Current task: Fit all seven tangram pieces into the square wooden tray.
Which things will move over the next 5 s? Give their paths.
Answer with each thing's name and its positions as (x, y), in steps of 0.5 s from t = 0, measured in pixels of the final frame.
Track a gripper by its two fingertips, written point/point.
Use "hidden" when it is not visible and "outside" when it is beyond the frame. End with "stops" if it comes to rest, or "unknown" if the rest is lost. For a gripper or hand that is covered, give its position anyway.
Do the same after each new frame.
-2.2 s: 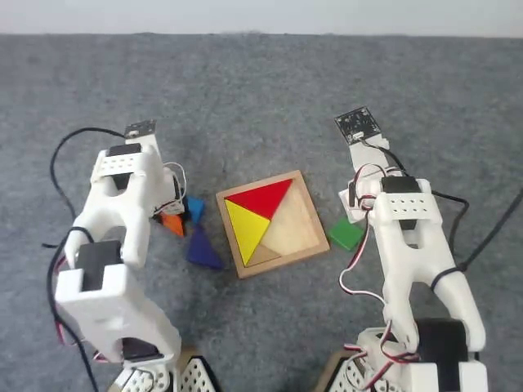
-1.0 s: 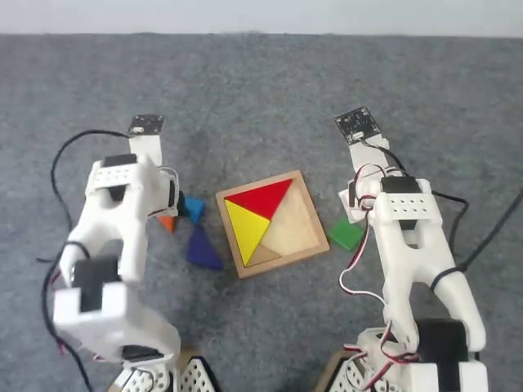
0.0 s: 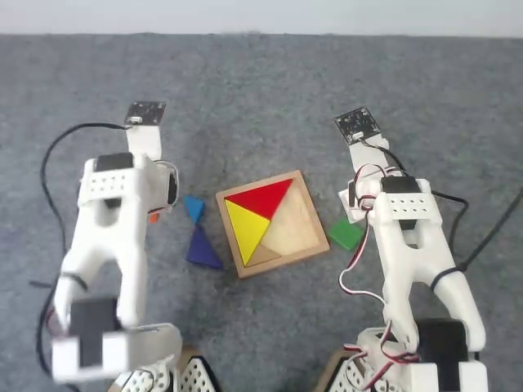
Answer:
orange parallelogram: (154, 202) hidden hidden hidden (287, 217) (287, 217) (287, 217) hidden (293, 215) stops
left gripper: (145, 203)/(163, 205) (224, 204)/(241, 207) (281, 215)/(297, 218) (284, 220)/(300, 223) (271, 214)/(293, 216) (254, 195)/(276, 198) (136, 232)/(159, 232) (126, 250)/(148, 250) stops
right gripper: (365, 212)/(375, 208) (377, 210)/(387, 208) (400, 206)/(411, 206) (400, 206)/(411, 206) (400, 206)/(411, 206) (396, 206)/(407, 206) (331, 218)/(341, 213) (285, 232)/(294, 225) (285, 224)/(294, 216) (294, 209)/(302, 202) (297, 212)/(306, 204)

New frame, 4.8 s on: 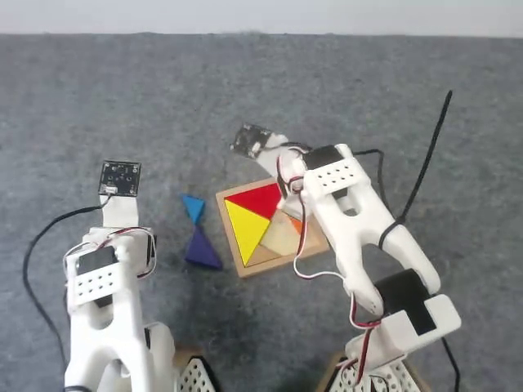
left gripper: (124, 253)/(146, 253) (124, 253)/(146, 253) (124, 253)/(146, 253) (125, 253)/(147, 254) (125, 253)/(147, 254) (125, 253)/(147, 254) (125, 253)/(147, 254) (125, 253)/(147, 254) (146, 252)/(169, 257) (167, 253)/(193, 258) (180, 257)/(211, 260)
right gripper: (297, 206)/(306, 198) (297, 220)/(306, 213) (292, 215)/(300, 208) (296, 204)/(304, 197) (303, 189)/(311, 182) (310, 181)/(318, 174) (327, 201)/(335, 193) (395, 211)/(403, 204) (401, 231)/(410, 226) (396, 246)/(405, 241) (395, 249)/(404, 245)

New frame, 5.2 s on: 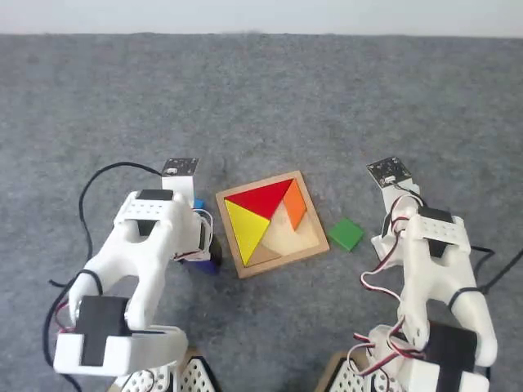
purple triangle: (203, 256) (204, 259) (202, 260) (202, 259) (202, 259) (206, 258) hidden hidden (301, 229) (294, 226) (300, 234)
left gripper: (183, 259)/(217, 261) (185, 258)/(216, 259) (186, 255)/(213, 257) (187, 252)/(212, 255) (190, 251)/(213, 254) (199, 251)/(218, 256) (221, 242)/(239, 248) (257, 231)/(274, 239) (296, 223)/(311, 233) (290, 219)/(306, 229) (289, 225)/(311, 238)
right gripper: (395, 249)/(404, 245) (388, 245)/(398, 240) (356, 246)/(368, 235) (352, 245)/(367, 232) (351, 243)/(367, 230) (351, 241)/(369, 228) (362, 236)/(380, 227) (376, 231)/(394, 226) (386, 228)/(404, 225) stops

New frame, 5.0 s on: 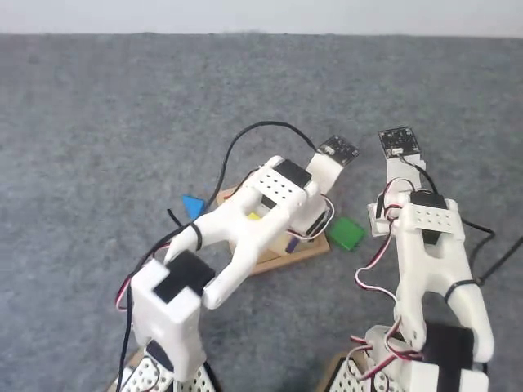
left gripper: (289, 225)/(311, 238) (289, 215)/(311, 228) (241, 227)/(263, 236) (183, 245)/(204, 250) (124, 263)/(145, 263) (125, 259)/(147, 261) stops
right gripper: (386, 228)/(404, 225) (390, 226)/(408, 224) (362, 224)/(378, 220) (327, 223)/(340, 216) (292, 222)/(302, 212) (309, 217)/(319, 208) (321, 211)/(332, 201) (344, 227)/(362, 212) (339, 246)/(362, 226) (337, 247)/(361, 227) (336, 245)/(358, 224)

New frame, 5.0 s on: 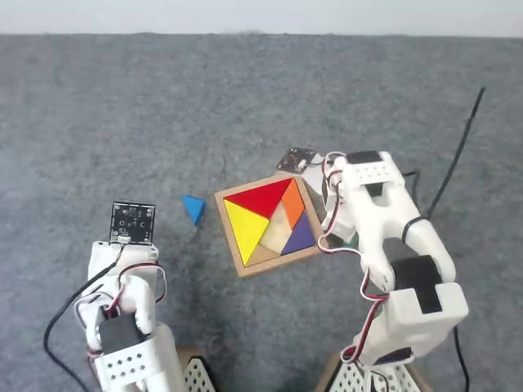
green square: (348, 236) (342, 216) (280, 238) (281, 234) (281, 228) (275, 238) stops
right gripper: (336, 245)/(358, 224) (328, 223)/(351, 204) (270, 244)/(290, 224) (269, 243)/(292, 220) (286, 209)/(303, 194) (278, 221)/(290, 210) (284, 219)/(295, 208) (282, 207)/(293, 196) (278, 215)/(290, 205) (282, 218)/(293, 207) (270, 237)/(281, 226)

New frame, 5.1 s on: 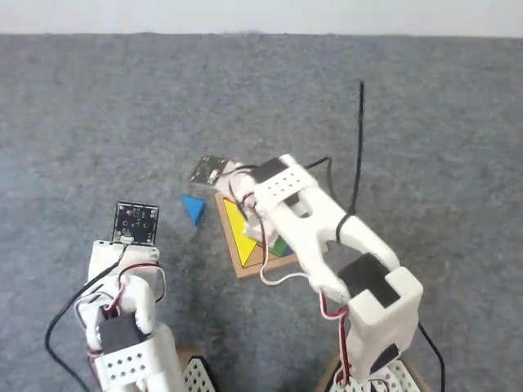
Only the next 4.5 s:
small blue triangle: (194, 208) (194, 208) (194, 208) (194, 208) (193, 208) (191, 209) (188, 209) (183, 208) (177, 206) (171, 204)
left gripper: (127, 258)/(149, 260) (125, 246)/(146, 244) (123, 231)/(148, 226) (133, 207)/(171, 202) (159, 205)/(195, 201) (163, 211)/(198, 203) (167, 217)/(201, 204) (168, 218)/(197, 206) (166, 216)/(189, 206) (165, 213)/(181, 207)
right gripper: (267, 241)/(279, 229) (285, 230)/(296, 220) (300, 221)/(310, 211) (302, 216)/(312, 207) stops

